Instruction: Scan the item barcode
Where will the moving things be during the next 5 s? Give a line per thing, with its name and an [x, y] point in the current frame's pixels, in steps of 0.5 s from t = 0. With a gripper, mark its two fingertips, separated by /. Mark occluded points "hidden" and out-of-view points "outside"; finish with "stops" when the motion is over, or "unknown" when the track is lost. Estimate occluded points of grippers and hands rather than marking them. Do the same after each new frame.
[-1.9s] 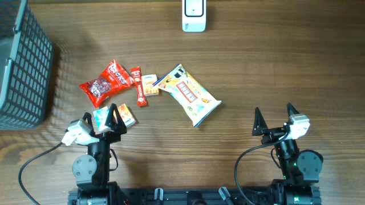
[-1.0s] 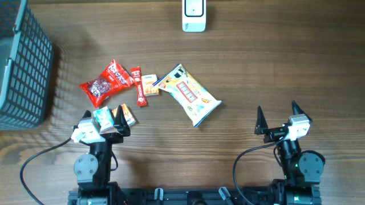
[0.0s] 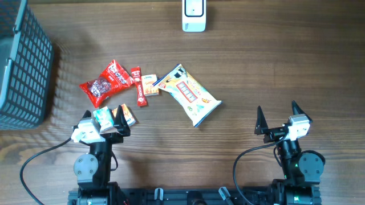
robot's left gripper: [90, 111]/[118, 107] [90, 111]/[118, 107] [90, 111]/[118, 107] [98, 110]/[123, 107] [108, 103]/[133, 108] [106, 96]/[134, 97] [120, 91]/[147, 88] [133, 92]/[163, 89] [157, 104]/[185, 96] [155, 99]/[179, 81] [175, 91]/[198, 74]

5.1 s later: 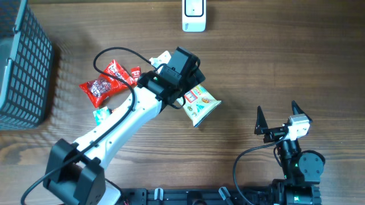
robot's left gripper: [174, 90]/[196, 73] [180, 88]/[202, 72] [175, 98]/[195, 80] [178, 100]/[195, 80] [181, 99]/[189, 89] [181, 99]/[183, 98] [180, 101]/[180, 101] [170, 107]/[173, 104] [180, 97]/[200, 79] [183, 103]/[199, 85] [189, 95]/[189, 94]

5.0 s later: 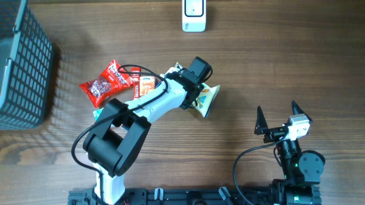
yellow and white snack bag: [189, 90] [186, 98] [189, 92] [193, 94] [196, 97] [193, 102] [195, 109] [196, 112] stops
robot's left gripper: [189, 95]/[189, 94] [185, 106]/[185, 106] [188, 97]/[188, 97] [193, 100]/[193, 100] [192, 100]/[192, 100] [193, 109]/[195, 107] [168, 109]/[187, 93] [98, 104]/[112, 76] [76, 115]/[86, 85] stops
robot's right gripper: [259, 106]/[291, 102] [259, 106]/[291, 102] [259, 106]/[291, 102] [259, 106]/[291, 102] [259, 106]/[291, 102] [259, 106]/[291, 102] [259, 106]/[291, 102] [256, 107]/[286, 100] [261, 114]/[289, 95] [248, 81]/[274, 65] [194, 106]/[214, 87]

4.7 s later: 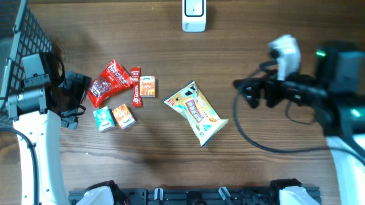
yellow and white snack bag: [196, 112] [196, 112] [196, 112] [196, 111] [194, 108] [188, 103] [177, 97] [166, 112] [158, 121] stops
robot's right gripper: [231, 84]/[255, 68] [188, 112]/[206, 95] [186, 117]/[205, 100] [186, 117]/[204, 102] [193, 106]/[193, 106] [178, 111]/[178, 110] [173, 95]/[173, 95] [170, 93]/[172, 95] [183, 86]/[195, 87] [152, 99]/[167, 92] [143, 113]/[161, 106]

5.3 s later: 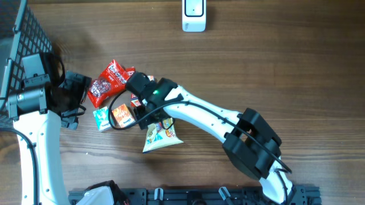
yellow and white snack bag: [158, 121] [158, 121] [162, 118] [177, 102] [185, 99] [186, 102] [186, 102] [185, 100] [185, 96] [185, 94] [190, 89]
robot's right gripper: [143, 122]/[159, 116] [151, 120]/[157, 117] [152, 121]/[152, 121] [173, 84]/[173, 84] [188, 95]/[188, 95] [193, 81]/[214, 77] [179, 105]/[202, 92] [182, 113]/[203, 98] [189, 101]/[190, 101] [183, 99]/[184, 98] [187, 95]/[188, 95]

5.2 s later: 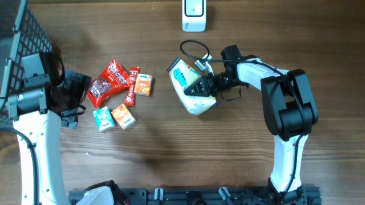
yellow and white snack bag: [192, 87] [194, 87] [201, 86] [206, 88] [207, 87] [211, 85] [212, 85] stops
robot's right gripper: [185, 93]/[185, 93] [187, 91]/[198, 100] [221, 58]/[246, 60] [191, 74]/[215, 64] [206, 96]/[207, 96] [215, 97]/[217, 97] [213, 97]/[224, 94] [210, 102]/[230, 98] [213, 69]/[237, 61] [222, 69]/[243, 66] [217, 77]/[233, 80]

